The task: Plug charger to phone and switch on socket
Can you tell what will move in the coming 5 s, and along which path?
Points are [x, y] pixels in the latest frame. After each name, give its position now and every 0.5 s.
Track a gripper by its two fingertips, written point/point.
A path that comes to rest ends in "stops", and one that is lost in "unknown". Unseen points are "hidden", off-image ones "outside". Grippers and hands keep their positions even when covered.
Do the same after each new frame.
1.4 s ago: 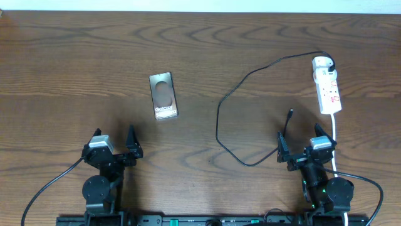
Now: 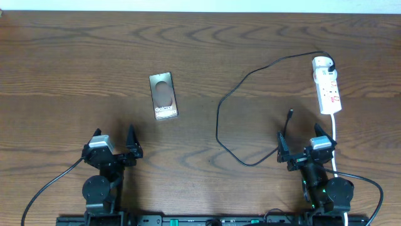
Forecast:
robot's left gripper: [99, 129]/[131, 127] [99, 129]/[131, 127] [99, 129]/[131, 127] [99, 129]/[131, 127] [99, 129]/[131, 127] [99, 129]/[131, 127] [96, 117]/[133, 122] [80, 101]/[128, 113] [90, 36]/[134, 45] [126, 54]/[158, 52] [145, 61]/[148, 60]

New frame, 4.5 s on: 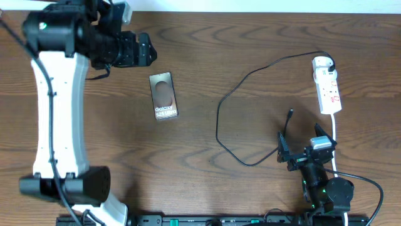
robot's left gripper: [126, 54]/[158, 52] [145, 61]/[148, 60] [144, 68]/[157, 65] [140, 78]/[166, 73] [141, 80]/[168, 74] [145, 95]/[171, 88] [150, 94]/[176, 89] [151, 93]/[177, 89] [150, 100]/[176, 95] [155, 96]/[177, 92] [156, 105]/[180, 101]

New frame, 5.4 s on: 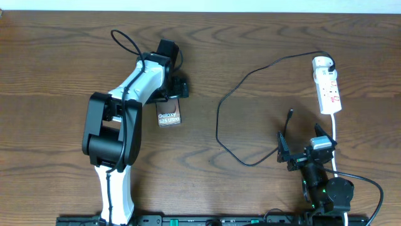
Galaxy smartphone: [167, 104] [167, 104] [168, 104] [174, 105] [177, 105] [177, 105] [177, 106] [182, 109] [193, 119] [197, 124] [199, 126]
robot's left gripper: [155, 100]/[182, 96] [156, 103]/[179, 99] [156, 103]/[179, 98] [166, 104]/[187, 96] [165, 102]/[189, 94] [165, 103]/[189, 95] [165, 105]/[189, 99] [171, 106]/[191, 102] [186, 117]/[206, 112] [190, 124]/[210, 119] [192, 124]/[211, 119]
robot's right gripper: [279, 133]/[312, 126] [279, 133]/[312, 126] [279, 133]/[312, 126] [278, 133]/[311, 125] [279, 132]/[312, 124] [265, 117]/[290, 108] [256, 120]/[272, 116] [236, 126]/[255, 122] [201, 127]/[218, 122] [195, 129]/[208, 126] [195, 130]/[203, 130]

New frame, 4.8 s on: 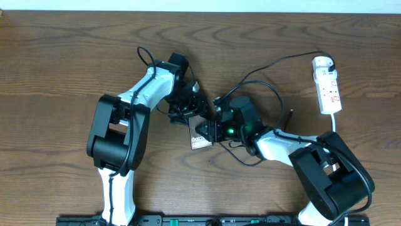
Galaxy smartphone: [198, 126] [199, 126] [201, 127] [207, 109] [212, 89] [215, 80] [220, 82] [219, 80] [222, 73] [221, 72] [213, 72]
robot's left gripper: [191, 124]/[210, 119] [195, 126]/[213, 120] [194, 126]/[217, 119] [203, 111]/[222, 105] [219, 82]/[228, 84] [227, 73]/[227, 73] [231, 74]/[231, 74] [231, 74]/[232, 75] [234, 73]/[235, 74] [234, 71]/[235, 72] [234, 69]/[235, 69]
robot's right gripper: [196, 129]/[204, 128] [196, 130]/[203, 129] [201, 128]/[201, 128] [207, 113]/[207, 113] [212, 93]/[212, 93] [213, 89]/[213, 89] [211, 99]/[210, 97] [208, 97]/[208, 97] [210, 88]/[210, 88] stops

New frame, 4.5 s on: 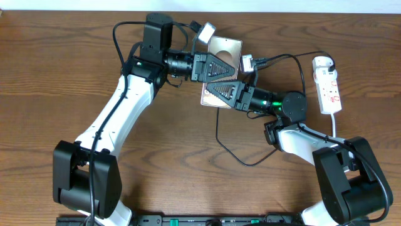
Galaxy smartphone: [221, 72] [213, 72] [206, 72] [198, 72] [192, 78] [187, 83] [185, 82] [185, 82] [185, 82] [185, 83] [188, 84]
robot's left gripper: [234, 71]/[235, 72] [234, 69]/[235, 69] [229, 72]/[230, 72] [207, 69]/[208, 69] [199, 75]/[199, 74] [194, 79]/[195, 79] [192, 79]/[193, 79] [192, 79]/[193, 79] [192, 79]/[193, 79] [193, 80]/[194, 79] [196, 81]/[197, 81]
robot's right gripper: [209, 87]/[209, 87] [210, 86]/[210, 85] [210, 91]/[209, 89] [217, 101]/[220, 105] [227, 110]/[237, 118] [265, 106]/[296, 113] [291, 119]/[314, 130] [289, 120]/[307, 129] [281, 115]/[297, 122] [281, 119]/[295, 125] [282, 122]/[289, 125]

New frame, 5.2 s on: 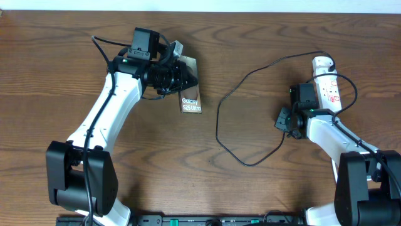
Galaxy smartphone: [189, 85] [189, 85] [200, 65] [206, 58] [212, 54] [222, 52] [218, 43] [217, 46] [227, 58] [227, 57] [224, 60]
black charger cable: [260, 104] [260, 104] [258, 99] [251, 99] [248, 99] [246, 99] [242, 102] [244, 103] stops
robot's left gripper: [196, 81]/[197, 81] [196, 81]/[197, 81] [210, 61]/[210, 61] [217, 56]/[218, 56] [222, 45]/[222, 45] [235, 51]/[236, 51] [231, 39]/[231, 38] [228, 41]/[229, 41] [239, 53]/[240, 53] [238, 52]/[239, 52] [233, 55]/[233, 54]
robot's right gripper: [284, 123]/[288, 124] [286, 123]/[286, 123] [277, 102]/[277, 102] [254, 109]/[254, 109] [242, 110]/[242, 110] [231, 109]/[231, 109] [221, 113]/[221, 113] [228, 116]/[228, 116] [231, 112]/[231, 112] [232, 109]/[232, 109] [231, 109]/[231, 109]

